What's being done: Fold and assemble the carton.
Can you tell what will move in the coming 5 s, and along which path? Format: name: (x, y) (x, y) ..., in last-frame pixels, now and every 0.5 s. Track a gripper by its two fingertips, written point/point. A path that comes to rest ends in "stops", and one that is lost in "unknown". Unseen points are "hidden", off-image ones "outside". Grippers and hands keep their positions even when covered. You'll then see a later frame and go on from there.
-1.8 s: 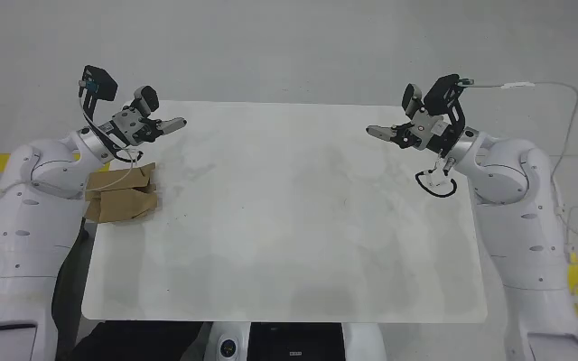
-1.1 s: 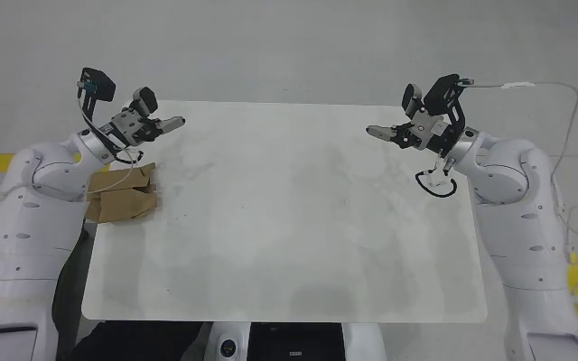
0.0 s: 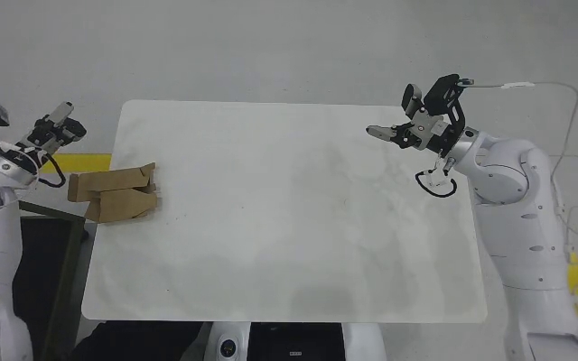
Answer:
brown cardboard carton: (116, 192) (116, 192) (116, 192) (116, 192) (115, 188) (140, 175) (172, 160) (208, 162) (250, 190) (267, 202) (269, 206)
robot's left gripper: (78, 123)/(68, 104) (44, 152)/(25, 125) (52, 185)/(42, 154) (74, 199)/(66, 171) (82, 189)/(80, 183) (66, 156)/(66, 155) (112, 119)/(112, 119) (188, 122)/(188, 122) (244, 151)/(244, 151) (270, 164)/(270, 164) (270, 164)/(270, 164)

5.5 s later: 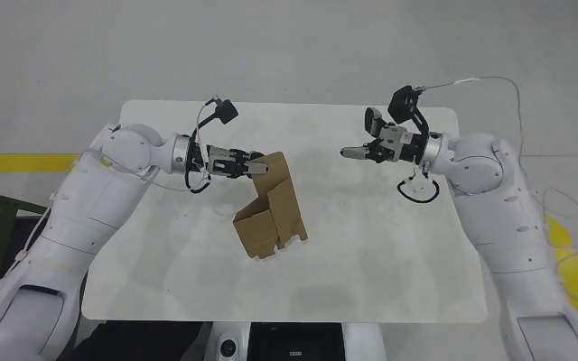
brown cardboard carton: (270, 209) (284, 202) (294, 197) (295, 201) (296, 201) (305, 178) (310, 157) (311, 154) (312, 154) (313, 190) (312, 207)
robot's left gripper: (269, 169)/(269, 169) (284, 164)/(285, 164) (291, 158)/(291, 158) (292, 159)/(293, 159) (292, 151)/(294, 162) (273, 147)/(274, 168) (277, 166)/(278, 190) (284, 175)/(287, 192) (287, 181)/(287, 181) (286, 209)/(286, 209) (283, 221)/(283, 222)
robot's right gripper: (342, 155)/(361, 117) (317, 181)/(320, 156) (302, 200)/(302, 177) (294, 196)/(294, 188) (295, 193)/(295, 193) (307, 168)/(307, 168) (314, 150)/(314, 150) (315, 146)/(315, 146) (318, 146)/(317, 145) (342, 156)/(335, 149) (343, 178)/(337, 173)

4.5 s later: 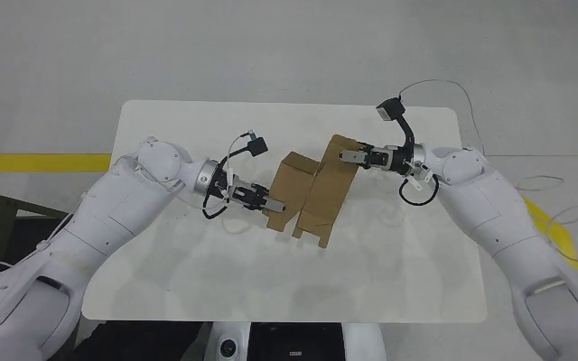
brown cardboard carton: (313, 190) (312, 207) (314, 192) (317, 178) (319, 159) (319, 152) (318, 155) stops
robot's left gripper: (286, 209)/(286, 209) (283, 221)/(283, 222) (281, 222)/(281, 222) (274, 176)/(274, 188) (275, 172)/(271, 184) (278, 177)/(272, 188) (274, 166)/(266, 180) (276, 159)/(268, 161) (278, 162)/(276, 160) (277, 160)/(277, 157) (281, 159)/(281, 159)
robot's right gripper: (342, 156)/(335, 149) (343, 178)/(337, 173) (331, 181)/(331, 181) (340, 160)/(340, 160) (345, 142)/(344, 142) (346, 136)/(346, 136) (343, 140)/(343, 140) stops

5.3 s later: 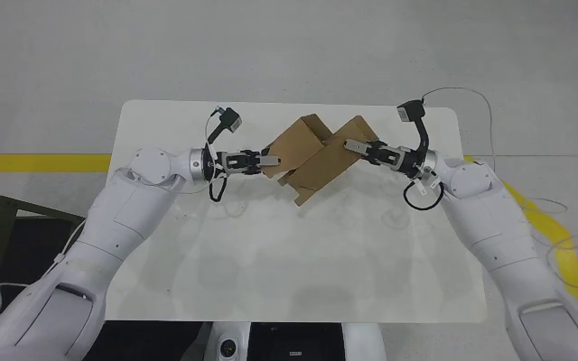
brown cardboard carton: (317, 157) (289, 175) (301, 190) (303, 194) (303, 195) (307, 192) (313, 193) (314, 190) (315, 184) (312, 185) (309, 186)
robot's left gripper: (281, 161)/(281, 161) (276, 172)/(276, 172) (284, 188)/(284, 189) (287, 193)/(287, 193) (287, 194)/(287, 194) (285, 196)/(285, 196) (285, 196)/(285, 196) (282, 190)/(285, 196) (283, 192)/(274, 192) (289, 196)/(277, 198) (294, 192)/(288, 199)
robot's right gripper: (345, 143)/(344, 141) (367, 162)/(359, 150) (329, 183)/(320, 175) (323, 183)/(319, 177) (315, 185)/(313, 181) (314, 185)/(312, 182) (304, 192)/(303, 190) (303, 188)/(303, 188) (305, 181)/(305, 181) (302, 181)/(302, 181) (296, 184)/(296, 184)

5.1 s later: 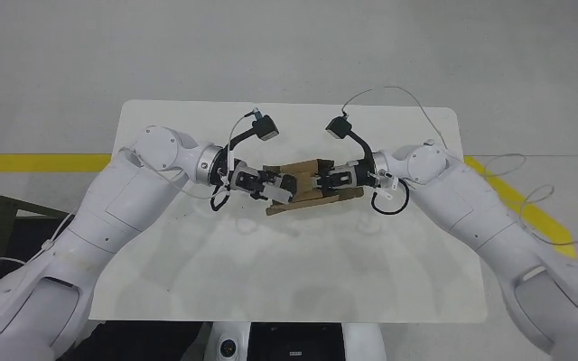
brown cardboard carton: (309, 186) (313, 183) (310, 187) (312, 182) (312, 171) (309, 163) (309, 160) (323, 157) (322, 169) (314, 168) (304, 172)
robot's left gripper: (294, 192)/(290, 200) (284, 188)/(281, 192) (277, 182)/(277, 188) (275, 185)/(277, 195) (283, 198)/(285, 210) (289, 203)/(291, 216) (287, 198)/(289, 211) (267, 175)/(270, 182) (253, 167)/(265, 171) (260, 163)/(275, 169) (264, 165)/(278, 171)
robot's right gripper: (295, 184)/(295, 184) (302, 181)/(302, 181) (292, 197)/(292, 196) (301, 181)/(301, 181) (305, 169)/(305, 169) (300, 164)/(300, 164) (297, 165)/(297, 164) (317, 156)/(317, 156) (318, 167)/(317, 167) (311, 167)/(310, 167) (297, 175)/(297, 175)

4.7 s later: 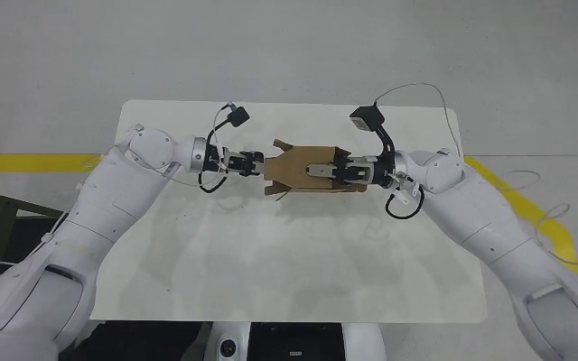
brown cardboard carton: (311, 170) (299, 174) (299, 172) (297, 173) (295, 174) (307, 159) (312, 152) (300, 166) (299, 165) (311, 169) (310, 186)
robot's left gripper: (263, 165)/(278, 171) (264, 163)/(278, 169) (263, 161)/(275, 165) (262, 159)/(273, 162) (263, 158)/(274, 161) (260, 158)/(270, 161) (266, 177)/(279, 185) (262, 167)/(275, 174) (266, 170)/(278, 178) (265, 167)/(278, 174) (257, 154)/(269, 158)
robot's right gripper: (306, 169)/(306, 169) (294, 177)/(294, 176) (293, 177)/(293, 177) (292, 178)/(291, 178) (290, 179)/(290, 179) (300, 162)/(300, 162) (307, 154)/(306, 154) (292, 170)/(292, 169) (292, 168)/(292, 168) (304, 168)/(303, 168) (303, 194)/(303, 194)

